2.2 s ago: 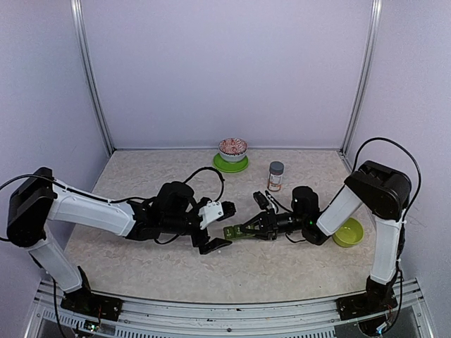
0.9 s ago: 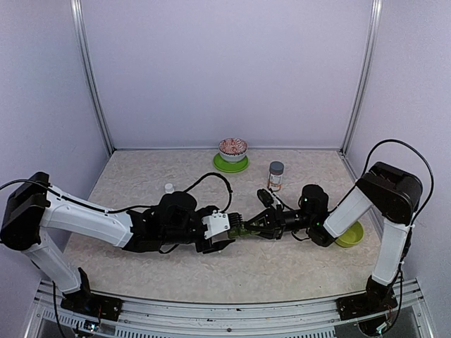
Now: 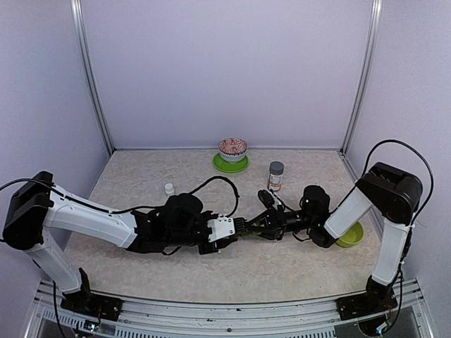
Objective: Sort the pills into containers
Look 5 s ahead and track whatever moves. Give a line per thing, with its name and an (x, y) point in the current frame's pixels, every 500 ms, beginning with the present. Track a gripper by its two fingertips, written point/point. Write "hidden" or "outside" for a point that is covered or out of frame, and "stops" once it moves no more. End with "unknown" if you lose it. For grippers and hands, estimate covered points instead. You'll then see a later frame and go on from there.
green pill organizer: (245, 230) (245, 230) (245, 229) (245, 230) (245, 230) (245, 231) (244, 233) (243, 234) (242, 234) (241, 234) (239, 237)
robot's left gripper: (233, 225)/(236, 239) (233, 223)/(236, 241) (231, 224)/(235, 243) (233, 227)/(235, 241) (232, 221)/(236, 243) (227, 214)/(233, 239) (227, 207)/(235, 232) (221, 199)/(232, 222) (224, 202)/(235, 224) (221, 201)/(232, 223) (209, 190)/(226, 215)
robot's right gripper: (246, 227)/(246, 230) (246, 227)/(246, 230) (246, 226)/(246, 230) (247, 228)/(246, 231) (247, 228)/(246, 232) (247, 228)/(246, 231) (247, 232)/(247, 235) (247, 234)/(247, 237) (247, 233)/(247, 235) (246, 232)/(246, 234) (244, 236)/(244, 238)

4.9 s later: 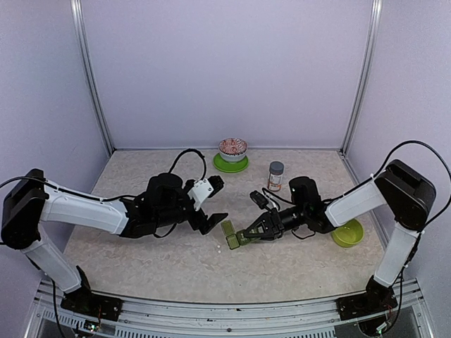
green pill organizer: (239, 237) (236, 243) (236, 240) (238, 237) (241, 234) (244, 233) (246, 232) (246, 232) (241, 233) (236, 236) (230, 240)
robot's left gripper: (209, 190)/(226, 215) (205, 189)/(223, 212) (204, 190)/(222, 212) (203, 190)/(222, 213) (203, 190)/(222, 212) (203, 190)/(221, 213) (199, 188)/(219, 209) (194, 186)/(215, 206) stops
robot's right gripper: (244, 235)/(245, 237) (241, 241)/(243, 243) (239, 237)/(241, 239) (240, 235)/(245, 237) (243, 227)/(251, 228) (250, 223)/(262, 221) (260, 227)/(271, 224) (254, 238)/(265, 235) (244, 232)/(255, 230) (234, 225)/(243, 225) (222, 224)/(230, 225)

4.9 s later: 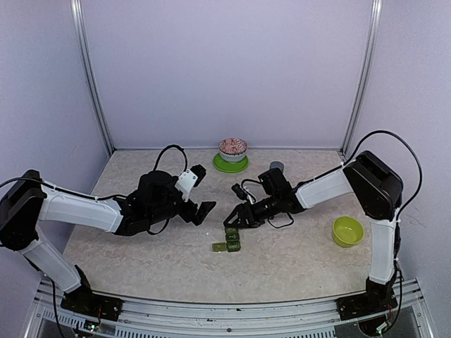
green pill organizer: (230, 240) (230, 240) (230, 240) (229, 237) (227, 231) (226, 226) stops
robot's left gripper: (193, 184)/(214, 203) (192, 185)/(214, 204) (191, 183)/(213, 202) (191, 183)/(213, 201) (190, 182)/(212, 201) (190, 182)/(212, 201) (186, 183)/(209, 201) (179, 179)/(205, 190) stops
robot's right gripper: (225, 225)/(233, 226) (230, 222)/(240, 219) (240, 252)/(250, 239) (237, 253)/(247, 240) (232, 245)/(239, 233) (236, 235)/(244, 224) (246, 235)/(262, 216) (273, 197)/(296, 188) (268, 189)/(289, 183) (265, 181)/(284, 176) (268, 179)/(279, 176)

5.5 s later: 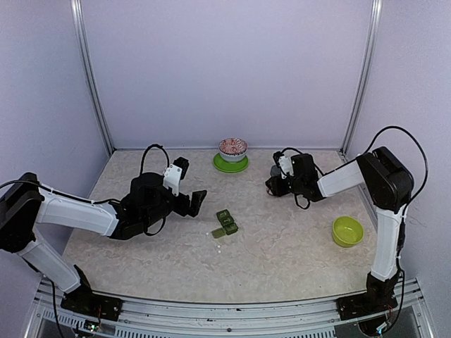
pill bottle with grey cap: (275, 180) (261, 206) (254, 219) (254, 220) (254, 220) (254, 220) (255, 221) (255, 222) (253, 221) (258, 203) (261, 204)
robot's left gripper: (180, 180)/(205, 192) (181, 180)/(206, 193) (182, 180)/(207, 192) (192, 185)/(213, 202) (228, 187)/(243, 211) (249, 194)/(257, 219) (255, 204)/(260, 224) (257, 209)/(260, 224) (250, 208)/(254, 222) (252, 186)/(255, 201) (254, 185)/(256, 200)
robot's right gripper: (266, 184)/(277, 180) (250, 214)/(259, 206) (246, 228)/(257, 216) (249, 225)/(265, 206) (270, 211)/(291, 196) (287, 201)/(308, 195) (286, 203)/(307, 196) (285, 204)/(306, 198) (278, 210)/(296, 200) (278, 211)/(286, 191) (274, 214)/(277, 190)

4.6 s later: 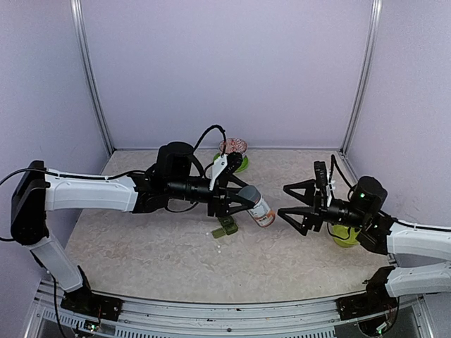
pill bottle with grey cap: (256, 206) (263, 203) (264, 199) (264, 195) (265, 192) (267, 190) (266, 194) (255, 203) (254, 201) (256, 198) (261, 192)
robot's left gripper: (250, 190)/(253, 204) (256, 185)/(258, 200) (254, 182)/(256, 197) (253, 180)/(256, 194) (252, 180)/(257, 191) (249, 177)/(260, 183) (239, 167)/(246, 186) (253, 178)/(252, 207) (255, 180)/(253, 212) (251, 181)/(251, 212) (249, 182)/(250, 213)
robot's right gripper: (279, 211)/(284, 188) (271, 215)/(273, 191) (265, 211)/(264, 187) (261, 206)/(259, 192) (260, 205)/(260, 191) (261, 201)/(264, 187) (262, 204)/(262, 191) (253, 217)/(251, 204) (251, 212)/(250, 200) (255, 207)/(256, 194) (259, 203)/(261, 190)

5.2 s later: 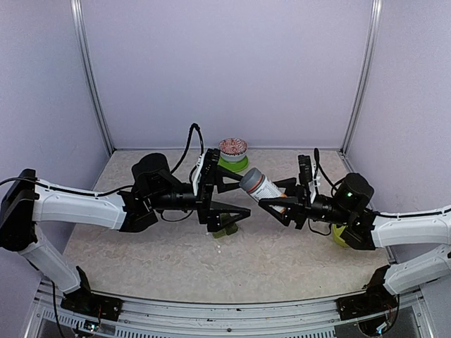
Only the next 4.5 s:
pill bottle with grey cap: (263, 189) (268, 185) (255, 200) (254, 199) (254, 197) (256, 197) (255, 200) (252, 204) (253, 203) (255, 202)
robot's left gripper: (249, 183)/(250, 214) (246, 182)/(247, 213) (250, 177)/(248, 212) (258, 181)/(256, 217) (254, 179)/(257, 213) (251, 182)/(255, 210) (249, 182)/(253, 214) (249, 181)/(252, 210) (247, 182)/(250, 206) (245, 184)/(247, 200)
robot's right gripper: (261, 200)/(263, 187) (265, 196)/(268, 182) (254, 213)/(253, 199) (249, 212)/(248, 199) (252, 207)/(253, 194) (254, 208)/(256, 195) (254, 213)/(254, 199) (249, 215)/(249, 201) (252, 211)/(253, 198) (253, 212)/(254, 198)

